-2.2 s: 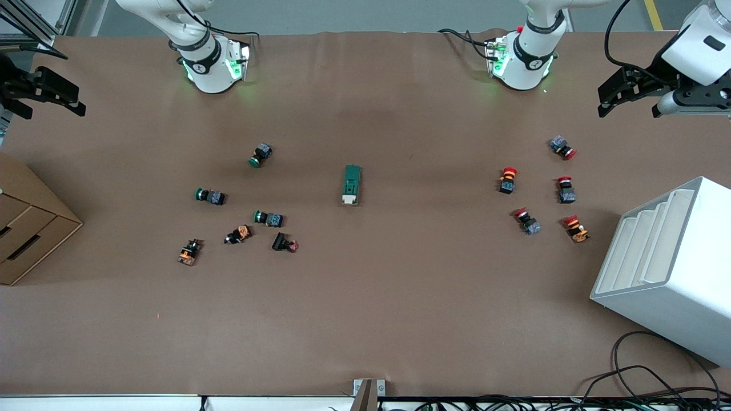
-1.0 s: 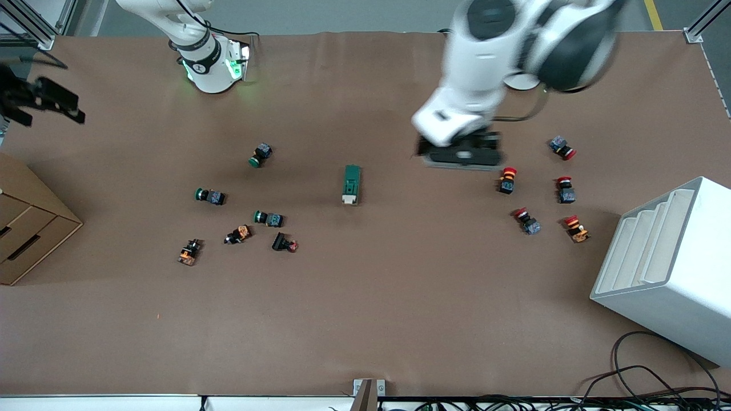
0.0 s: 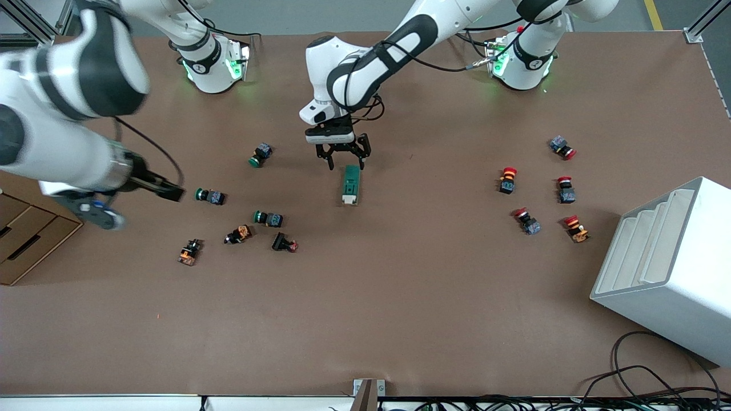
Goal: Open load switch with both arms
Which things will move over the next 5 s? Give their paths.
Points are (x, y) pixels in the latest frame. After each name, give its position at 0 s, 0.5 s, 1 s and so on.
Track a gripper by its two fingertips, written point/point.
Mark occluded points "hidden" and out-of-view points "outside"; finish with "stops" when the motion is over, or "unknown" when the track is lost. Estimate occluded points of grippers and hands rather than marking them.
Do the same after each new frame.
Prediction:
robot's right gripper: (150, 173)/(184, 192) (231, 186)/(251, 216) (304, 194)/(312, 226) (338, 183)/(341, 213) (344, 177)/(347, 206) (345, 170)/(349, 199) (345, 161)/(349, 190) (345, 156)/(350, 184) stops

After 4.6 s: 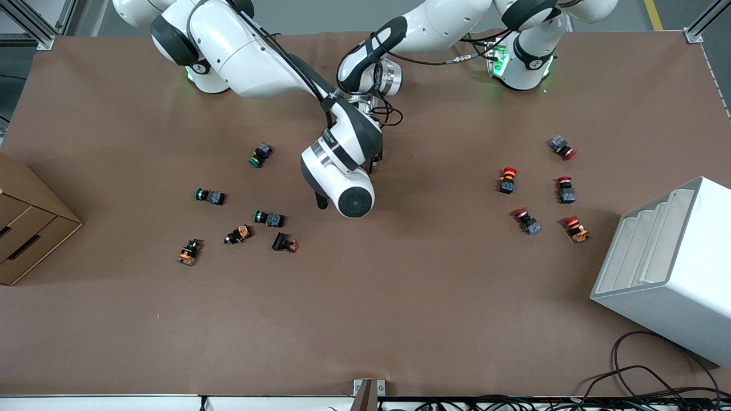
robot's left gripper: (343, 170)/(369, 174) (343, 170)/(369, 174) (343, 170)/(369, 174) (343, 170)/(369, 174) (343, 171)/(370, 174) (343, 171)/(370, 175) (343, 172)/(370, 175) (341, 173)/(369, 177) (337, 173)/(366, 174) (318, 153)/(350, 147) (367, 180)/(401, 162)
robot's right gripper: (346, 151)/(351, 180) (347, 150)/(352, 178) (347, 149)/(352, 178) (313, 174)/(329, 202) (232, 208)/(264, 226) (125, 214)/(166, 217) (92, 211)/(135, 210) (63, 205)/(110, 201) (58, 204)/(105, 201) stops

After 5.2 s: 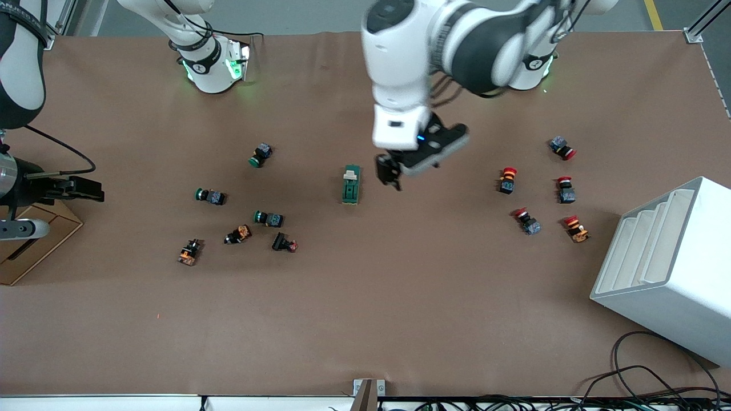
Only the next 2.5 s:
robot's left gripper: (399, 188)/(434, 167) (478, 198)/(520, 181) (580, 155)/(631, 153) (622, 124)/(671, 125) (616, 119)/(669, 122) (614, 119)/(666, 122)
robot's right gripper: (55, 200)/(101, 197) (57, 193)/(104, 189) (58, 175)/(104, 170) (50, 159)/(98, 155) (44, 141)/(92, 138) (26, 111)/(76, 109)

